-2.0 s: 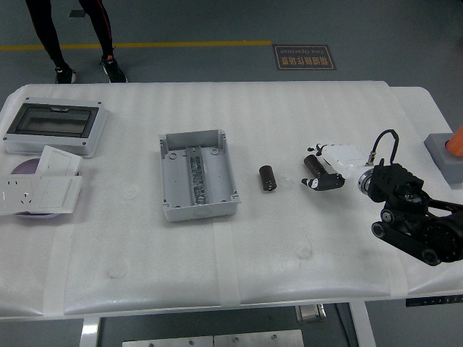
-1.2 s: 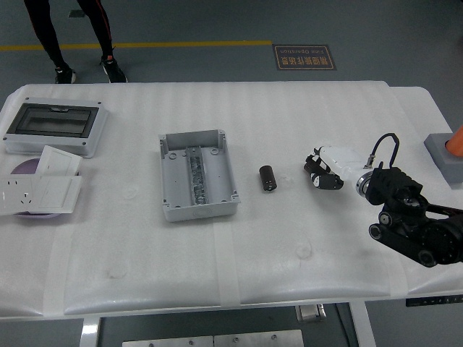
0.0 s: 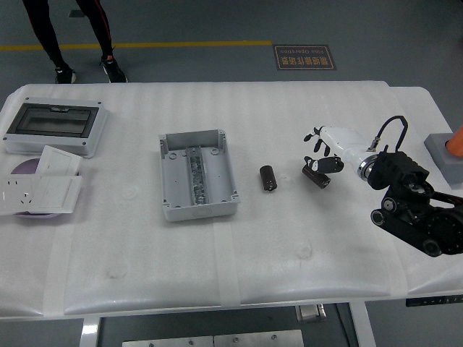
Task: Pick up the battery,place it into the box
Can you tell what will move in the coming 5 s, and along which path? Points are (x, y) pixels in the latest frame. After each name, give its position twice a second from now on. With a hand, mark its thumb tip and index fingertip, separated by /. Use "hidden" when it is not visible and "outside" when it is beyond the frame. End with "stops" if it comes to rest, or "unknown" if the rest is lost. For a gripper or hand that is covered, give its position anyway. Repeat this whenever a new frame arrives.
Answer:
dark cylindrical battery: (316, 176) (316, 176) (317, 174) (319, 173) (320, 173) (320, 174) (319, 173) (316, 170) (293, 156) (229, 159) (208, 174)
white five-fingered robot hand: (305, 158)/(305, 140) (294, 171)/(303, 135) (294, 188)/(307, 152) (293, 189)/(306, 159) (301, 185)/(308, 164) (307, 181)/(307, 167) (308, 178)/(307, 166) (305, 175)/(303, 164) (282, 160)/(280, 148) (219, 163)/(213, 149) (198, 180)/(190, 151)

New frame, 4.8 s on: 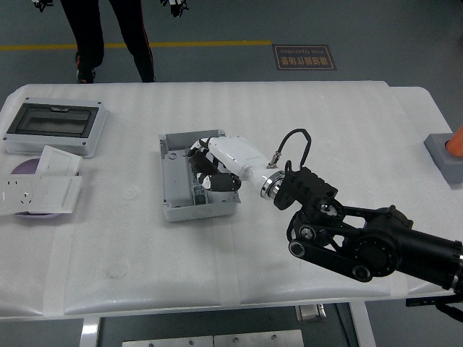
dark cylindrical battery: (205, 167) (213, 185) (214, 181) (214, 179) (213, 179) (213, 179) (213, 179) (213, 179) (213, 179) (213, 179) (220, 178)
dark cylindrical battery: hidden hidden (268, 178) (268, 178) (268, 178) (269, 178) (269, 179) (262, 159) (220, 144) (203, 164) (200, 184)
white five-fingered robot hand: (198, 175)/(189, 155) (198, 189)/(191, 146) (235, 180)/(236, 131) (258, 187)/(260, 136) (262, 196)/(261, 151) (263, 196)/(262, 162) (265, 193)/(264, 166) (259, 172)/(259, 145) (220, 159)/(218, 128) (204, 179)/(201, 149) (207, 185)/(204, 136)
gloved human hand on the left: (52, 4)/(42, 11) (70, 25)/(59, 34) (118, 8)/(111, 12) (137, 5)/(132, 9) (141, 12)/(136, 17) (144, 15)/(138, 21) (144, 16)/(138, 22) (146, 16)/(141, 22) (148, 18)/(143, 24) (144, 19)/(139, 26) (143, 25)/(137, 32)
gloved human hand on the right: (163, 5)/(174, 17) (224, 19)/(237, 32) (250, 81)/(266, 96) (255, 92)/(273, 110) (238, 69)/(249, 81) (232, 59)/(238, 68) (223, 58)/(228, 70) (223, 58)/(229, 70) (222, 55)/(228, 67) (227, 58)/(234, 70) (214, 50)/(218, 66)

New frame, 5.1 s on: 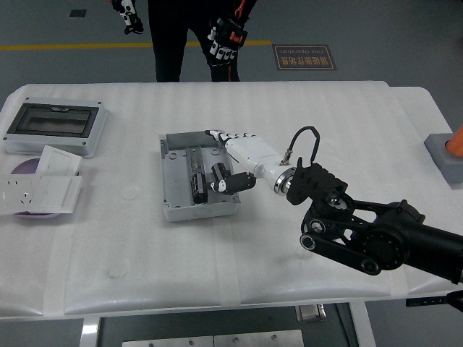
white five-fingered robot hand: (208, 185)/(205, 132) (271, 113)/(292, 63) (319, 79)/(354, 34) (340, 89)/(378, 50) (352, 85)/(389, 54) (364, 73)/(400, 44) (363, 72)/(398, 44) (358, 73)/(391, 45) (366, 69)/(399, 41) (396, 62)/(432, 36) (413, 63)/(450, 38)
gloved human hand on the left: (143, 27)/(137, 33) (146, 25)/(140, 31) (147, 25)/(141, 31) (148, 27)/(143, 34) (147, 26)/(142, 32) (147, 29)/(142, 35) (149, 31)/(144, 37) (150, 30)/(144, 37) (149, 26)/(144, 32) (152, 20)/(148, 26) (159, 18)/(154, 24)
gloved human hand on the right: (211, 48)/(213, 65) (230, 54)/(237, 65) (237, 56)/(243, 66) (230, 56)/(236, 68) (231, 55)/(237, 66) (225, 54)/(232, 66) (223, 51)/(230, 62) (226, 48)/(233, 60) (279, 54)/(291, 65) (353, 74)/(375, 85) (334, 69)/(351, 83)

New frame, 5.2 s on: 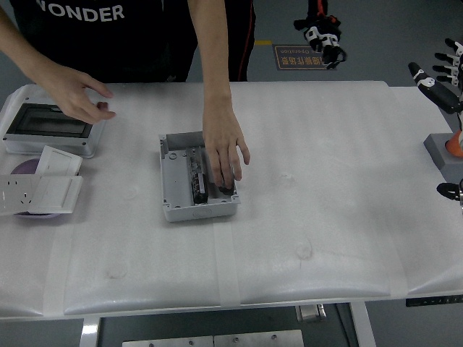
dark cylindrical battery: (224, 180) (309, 150) (304, 160) (300, 164) (296, 168) (296, 168) (296, 168) (296, 168) (294, 170) (292, 170) (284, 169)
dark cylindrical battery: (200, 188) (200, 184) (251, 172) (259, 171) (268, 173) (266, 173) (266, 173) (266, 173) (266, 173) (266, 173) (262, 171)
white five-fingered robot hand: (409, 64)/(446, 40) (412, 66)/(448, 42) (409, 68)/(445, 45) (382, 86)/(415, 60) (316, 131)/(341, 98) (293, 162)/(310, 123) (284, 175)/(296, 136) (282, 182)/(292, 144) (287, 183)/(295, 161) (289, 179)/(294, 162) (283, 176)/(287, 161)
bare human hand on the left: (111, 95)/(114, 114) (212, 180)/(200, 192) (242, 147)/(243, 162) (169, 72)/(164, 82) outside outside outside outside outside outside outside
bare human hand on the right: (214, 165)/(219, 186) (294, 146)/(326, 150) (283, 137)/(309, 154) (245, 94)/(265, 94) outside outside outside outside outside outside outside
gloved human hand on the right: (316, 50)/(328, 65) (258, 44)/(265, 46) (284, 61)/(291, 64) outside (287, 10)/(297, 13) outside outside outside (287, 4)/(297, 7) (293, 3)/(302, 5) (289, 5)/(298, 7)

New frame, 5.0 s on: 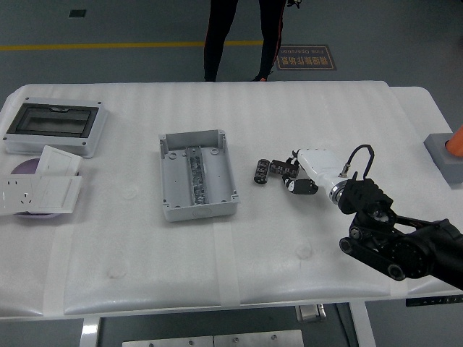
dark cylindrical battery: (284, 169) (284, 168) (286, 163) (274, 147) (239, 148) (201, 174) (180, 186) stops
white five-fingered robot hand: (283, 176)/(287, 161) (285, 174)/(286, 160) (287, 170)/(288, 155) (274, 156)/(276, 140) (241, 156)/(241, 139) (207, 181)/(207, 158) (205, 186)/(211, 132) (256, 173)/(264, 125) (258, 189)/(264, 143) (261, 190)/(267, 154) (257, 183)/(263, 156)

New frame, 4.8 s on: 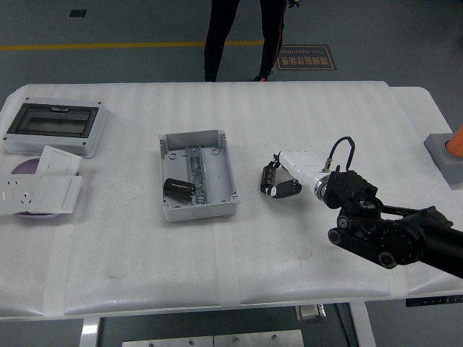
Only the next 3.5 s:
dark cylindrical battery: (268, 179) (249, 155) (209, 153) (201, 173) (219, 169) stops
white five-fingered robot hand: (264, 190)/(269, 164) (243, 167)/(250, 140) (206, 168)/(211, 136) (200, 182)/(208, 128) (255, 121)/(281, 69) (336, 80)/(374, 41) (362, 71)/(404, 37) (379, 70)/(424, 34)
gloved human hand on the right: (289, 6)/(297, 6) (289, 7)/(297, 7) (288, 8)/(297, 8) (289, 7)/(297, 7) (289, 8)/(298, 8) (286, 10)/(295, 11) (255, 16)/(263, 18) (195, 16)/(202, 19)

